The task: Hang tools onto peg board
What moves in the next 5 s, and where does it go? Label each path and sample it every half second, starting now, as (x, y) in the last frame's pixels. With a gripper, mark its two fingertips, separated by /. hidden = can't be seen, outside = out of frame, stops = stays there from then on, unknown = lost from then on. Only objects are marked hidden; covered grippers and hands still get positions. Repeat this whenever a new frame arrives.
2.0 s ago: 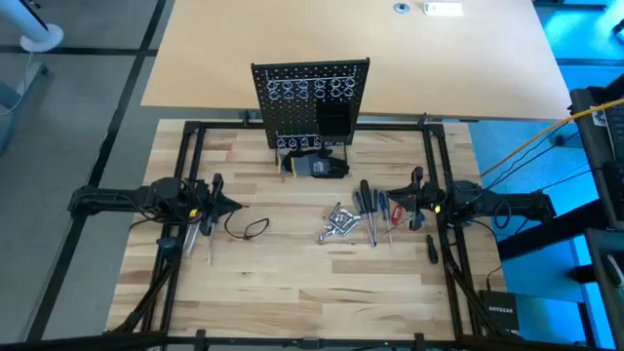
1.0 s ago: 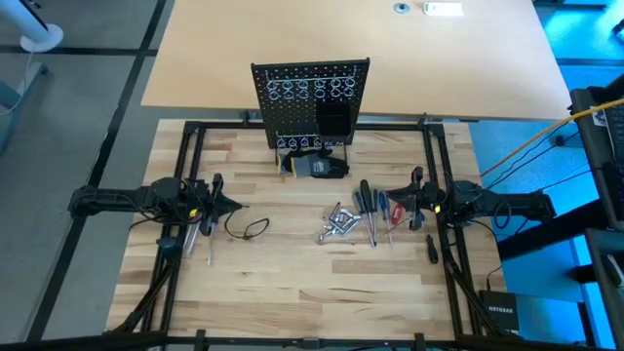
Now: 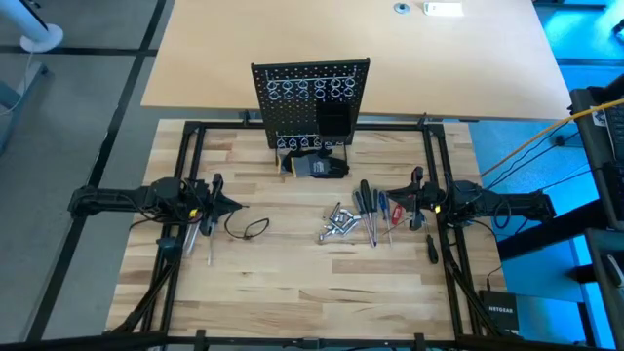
safety glasses: (247, 226) (247, 226) (247, 226) (247, 226) (247, 226) (247, 226) (247, 226) (247, 226) (247, 226) (250, 224) (270, 207)
robot's left gripper: (243, 208)/(243, 208) (243, 208)/(243, 208) (243, 208)/(243, 208) (242, 206)/(242, 206) (240, 195)/(240, 195) (249, 215)/(249, 215) (243, 227)/(243, 227) (242, 228)/(242, 229) (236, 234)/(237, 241) (243, 230)/(243, 236) (256, 230)/(256, 232)
robot's right gripper: (386, 196)/(386, 193) (386, 196)/(386, 193) (386, 196)/(386, 193) (386, 196)/(386, 193) (386, 196)/(386, 193) (386, 196)/(386, 193) (386, 196)/(386, 193) (387, 194)/(387, 192) (388, 193)/(388, 191) (388, 193)/(388, 191) (399, 184)/(399, 182)

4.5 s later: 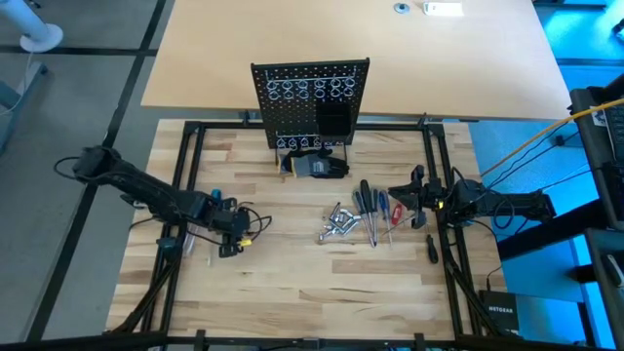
safety glasses: (250, 224) (270, 207) (291, 189) (301, 202) (304, 207) (304, 202) (305, 192) (306, 192) (306, 195) (308, 197) (311, 201)
robot's left gripper: (243, 230)/(243, 236) (256, 230)/(256, 232) (296, 202)/(296, 203) (299, 226)/(299, 227) (299, 234)/(298, 235) (303, 224)/(302, 226) (306, 214)/(306, 215) (307, 213)/(307, 214) (307, 215)/(306, 216) (310, 217)/(310, 219) (310, 225)/(309, 226)
robot's right gripper: (388, 193)/(388, 191) (399, 184)/(399, 182) (390, 181)/(390, 178) (343, 176)/(343, 173) (307, 176)/(308, 174) (313, 179)/(313, 176) (321, 203)/(321, 199) (310, 203)/(309, 191) (308, 202)/(308, 189) (305, 195)/(307, 183) (313, 189)/(317, 175)

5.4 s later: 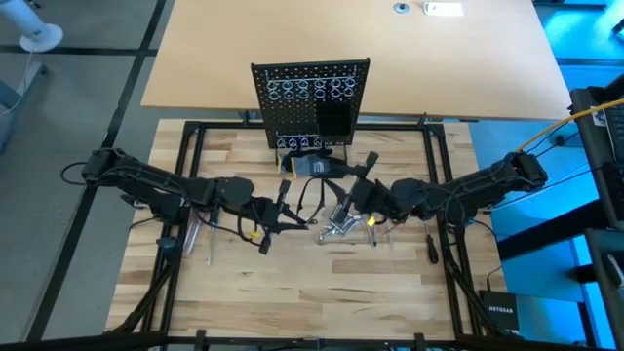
safety glasses: (311, 202) (302, 201) (295, 211) (298, 214) (303, 210) (305, 207) (292, 190) (257, 120) (273, 105) (277, 106) (281, 106)
robot's left gripper: (309, 226)/(309, 227) (305, 221)/(304, 223) (289, 245)/(288, 247) (298, 239)/(297, 241) (302, 232)/(301, 234) (304, 226)/(304, 227) (292, 208)/(292, 210) (260, 147)/(260, 149) (269, 130)/(269, 131) (269, 125)/(269, 126) (277, 128)/(277, 129)
robot's right gripper: (321, 175)/(327, 163) (333, 175)/(340, 164) (310, 183)/(314, 171) (301, 188)/(303, 176) (298, 201)/(298, 189) (299, 206)/(298, 193) (322, 196)/(322, 183) (333, 215)/(333, 204) stops

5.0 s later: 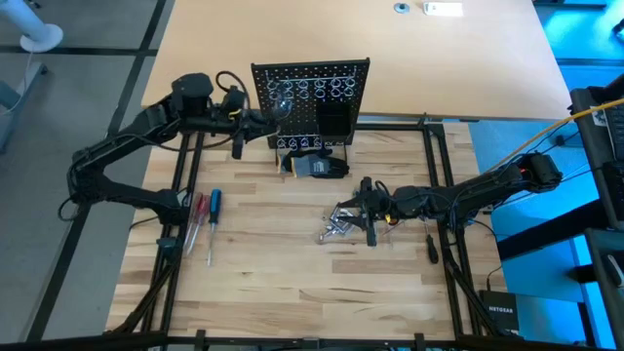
safety glasses: (281, 106) (281, 108) (282, 111) (281, 111) (275, 106) (271, 103) (270, 103) stops
robot's left gripper: (277, 128)/(277, 129) (274, 129)/(274, 130) (275, 127)/(275, 128) (273, 133)/(273, 134) (272, 128)/(273, 129) (269, 117)/(270, 118) (271, 122)/(271, 123) (269, 122)/(270, 124) (256, 114)/(261, 124) (257, 124)/(262, 136) (253, 161)/(256, 172)

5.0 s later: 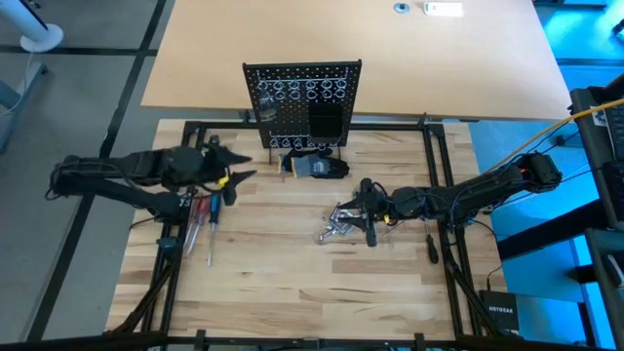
blue-handled screwdriver: (385, 213) (385, 213) (385, 213) (385, 213) (385, 213) (385, 213) (385, 213) (385, 213) (385, 207) (379, 199) (363, 191)
robot's left gripper: (253, 161)/(256, 172) (268, 200)/(271, 210) (292, 212)/(293, 223) (289, 215)/(290, 225) stops
robot's right gripper: (337, 218)/(338, 208) (337, 218)/(337, 208) (334, 217)/(335, 207) (353, 200)/(358, 193) (381, 208)/(385, 205) (386, 212)/(394, 205) (381, 210)/(393, 203) (381, 211)/(393, 204) (384, 206)/(389, 203) (376, 201)/(382, 197) (359, 190)/(364, 185)

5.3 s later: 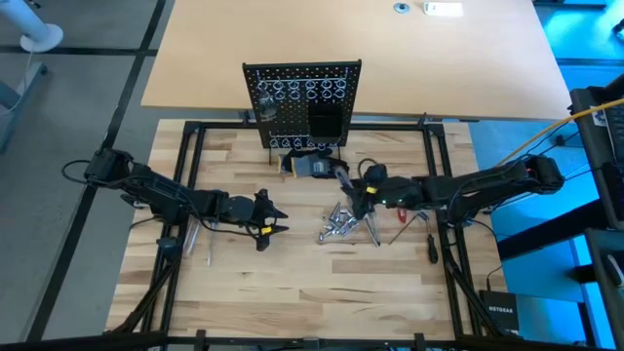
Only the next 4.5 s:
blue-handled screwdriver: (350, 186) (344, 166) (332, 133) (305, 100) (284, 71) (281, 45) (276, 46) (271, 56) (271, 62) (271, 67)
robot's right gripper: (341, 187)/(345, 182) (336, 170)/(339, 163) (329, 133)/(333, 125) (292, 99)/(297, 91) (276, 64)/(282, 57) (275, 45)/(281, 37) (270, 46)/(277, 39) (266, 57)/(272, 50) (266, 65)/(273, 58) (267, 68)/(273, 62)

